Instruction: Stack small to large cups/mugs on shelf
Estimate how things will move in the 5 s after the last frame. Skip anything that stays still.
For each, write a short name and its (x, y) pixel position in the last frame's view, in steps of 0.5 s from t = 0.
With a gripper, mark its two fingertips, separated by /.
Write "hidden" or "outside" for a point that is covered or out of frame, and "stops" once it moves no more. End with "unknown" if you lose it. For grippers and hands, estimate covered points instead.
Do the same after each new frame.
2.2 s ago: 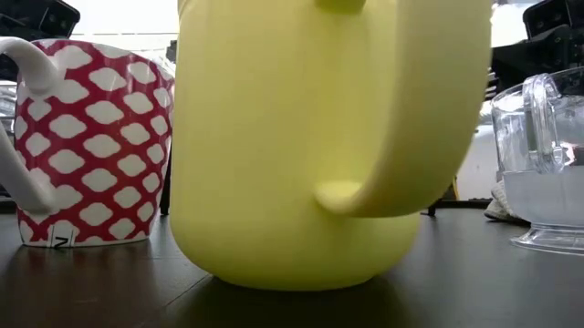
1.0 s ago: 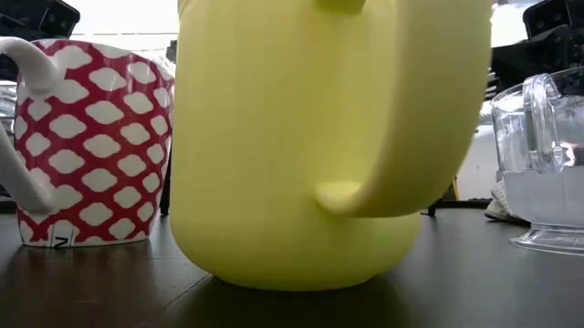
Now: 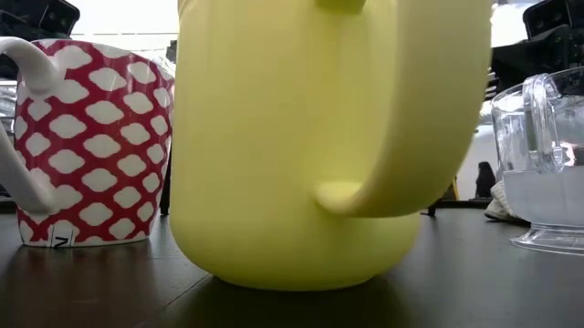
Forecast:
right gripper: (443, 84)/(442, 91) (443, 84)/(442, 91) (443, 84)/(442, 91) (443, 84)/(442, 91) (443, 84)/(442, 91) (443, 84)/(442, 91) (443, 84)/(442, 91) (443, 84)/(442, 91) (442, 59)/(440, 67) (438, 32)/(436, 41) (440, 9)/(438, 18)

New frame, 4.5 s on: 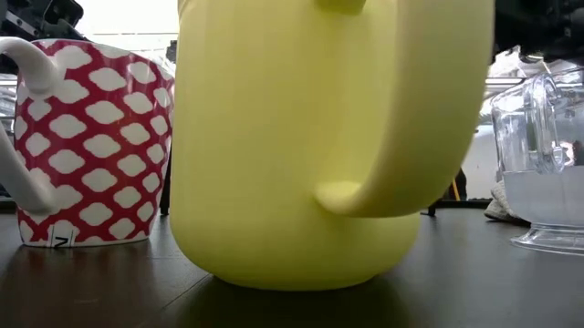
right gripper: (438, 32)/(436, 41) (440, 9)/(438, 18) (447, 0)/(443, 0) outside outside outside outside (557, 51)/(507, 37) (555, 51)/(506, 51) (552, 50)/(503, 73) (564, 75)/(493, 97)

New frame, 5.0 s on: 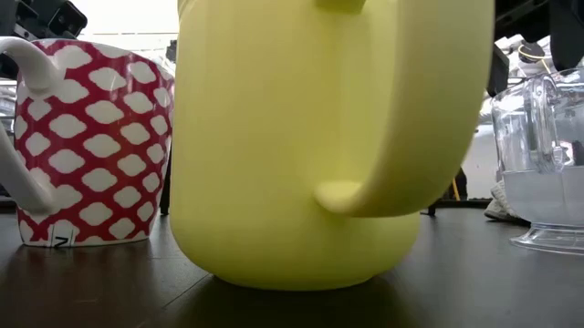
right gripper: (564, 75)/(493, 97) (558, 77)/(490, 100) (566, 94)/(490, 113) (568, 113)/(494, 128) (561, 111)/(494, 123) (543, 109)/(494, 119) (522, 118)/(488, 134) (518, 120)/(486, 138) (511, 129)/(494, 135) stops

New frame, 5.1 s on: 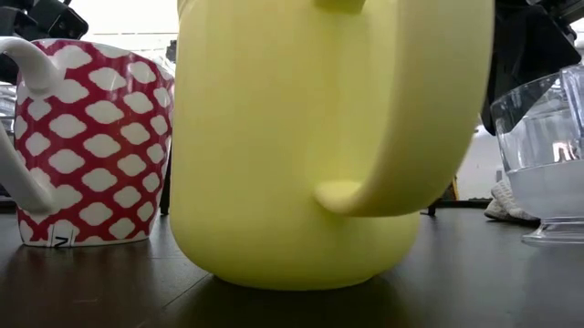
clear glass mug: (566, 154) (551, 104) (535, 53) (510, 21) (477, 16) (454, 11) hidden hidden (484, 34) (481, 39) (478, 45)
right gripper: (507, 132)/(494, 136) (495, 82)/(481, 89) (483, 31)/(469, 39) (465, 0)/(453, 7) (438, 0)/(426, 5) (415, 0)/(404, 4) (404, 0)/(393, 5) (416, 3)/(405, 12) (440, 16)/(430, 25) (443, 24)/(432, 33) (441, 31)/(430, 39)

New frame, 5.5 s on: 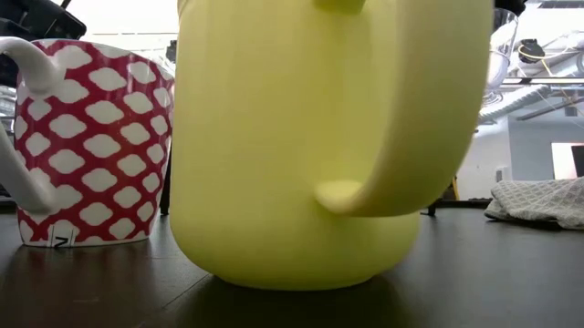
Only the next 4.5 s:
clear glass mug: (474, 52) (456, 50) hidden hidden hidden hidden hidden hidden hidden hidden
right gripper: (438, 38)/(427, 46) (416, 38)/(406, 45) (392, 39)/(382, 46) (372, 43)/(362, 50) (358, 49)/(349, 56) (347, 55)/(338, 62) (341, 58)/(332, 66) (337, 62)/(328, 69) (334, 65)/(325, 72) (333, 66)/(324, 73)

